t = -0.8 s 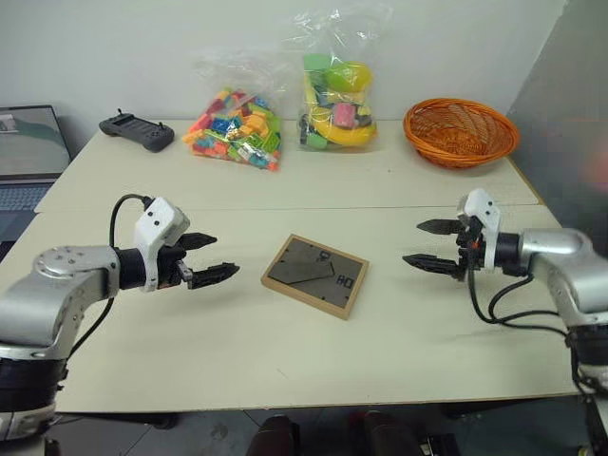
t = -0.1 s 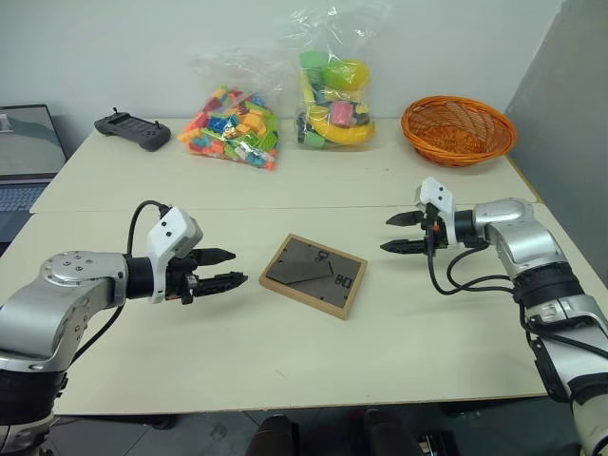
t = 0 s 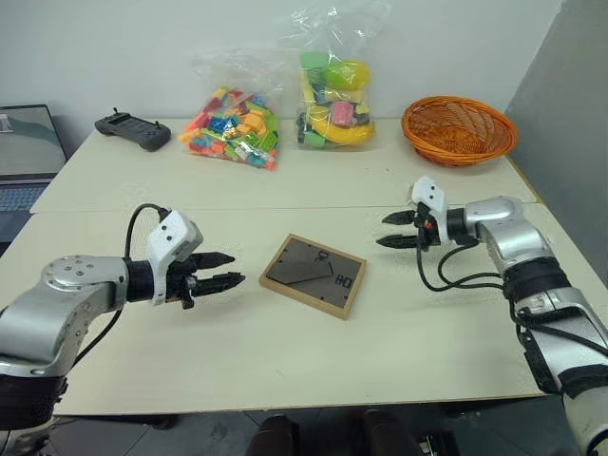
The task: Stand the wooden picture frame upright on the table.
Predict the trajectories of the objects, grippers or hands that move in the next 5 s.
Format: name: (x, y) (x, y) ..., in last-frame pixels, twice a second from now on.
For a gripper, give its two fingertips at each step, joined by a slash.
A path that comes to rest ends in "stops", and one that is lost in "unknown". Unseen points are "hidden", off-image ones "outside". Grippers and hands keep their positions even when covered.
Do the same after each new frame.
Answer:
wooden picture frame: (314, 276) (314, 276) (313, 278) (312, 280) (311, 281) (306, 282) (300, 281) (299, 280) (308, 256) (311, 214) (299, 199)
left gripper: (236, 258)/(245, 277) (269, 295)/(270, 298) (260, 288)/(262, 292) (251, 281)/(253, 285) (249, 276)/(253, 281) (262, 287)/(268, 286) (275, 295)/(282, 290) (286, 301)/(294, 297) (296, 281)/(303, 277) (302, 245)/(309, 240) (293, 231)/(299, 226)
right gripper: (382, 220)/(376, 241) (366, 244)/(365, 248) (366, 251)/(365, 254) (367, 258)/(365, 261) (367, 268)/(365, 271) (352, 279)/(351, 282) (339, 281)/(338, 284) (333, 279)/(332, 283) (358, 245)/(356, 253) (349, 197)/(341, 215) (346, 169)/(333, 193)

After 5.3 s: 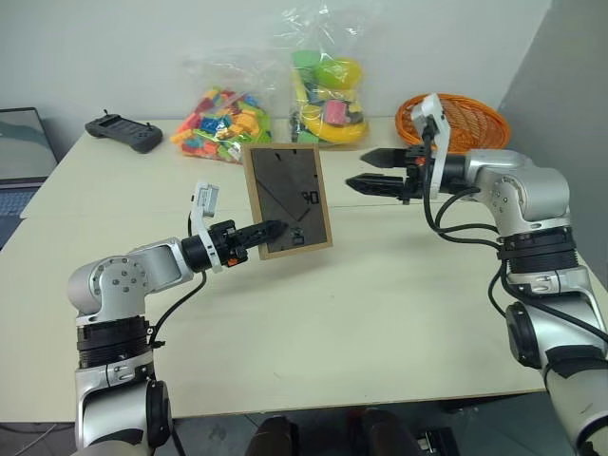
wooden picture frame: (288, 199) (297, 202) (297, 203) (301, 215) (306, 239) (321, 250) (328, 245) (327, 220) (318, 200) (320, 207) (322, 211)
left gripper: (283, 231)/(289, 225) (290, 234)/(297, 228) (290, 235)/(297, 230) (291, 245)/(298, 239) (291, 264)/(298, 258) (305, 277)/(313, 272) (300, 267)/(307, 261) (255, 238)/(275, 240) (234, 233)/(272, 253) (241, 237)/(277, 258) (241, 238)/(276, 258)
right gripper: (360, 158)/(345, 181) (296, 174)/(279, 202) (308, 177)/(294, 207) (342, 180)/(333, 216) (376, 182)/(369, 225) (336, 201)/(340, 233) (337, 211)/(340, 222) (337, 212)/(335, 222) (327, 226)/(317, 236) (336, 234)/(321, 253) (359, 242)/(343, 266)

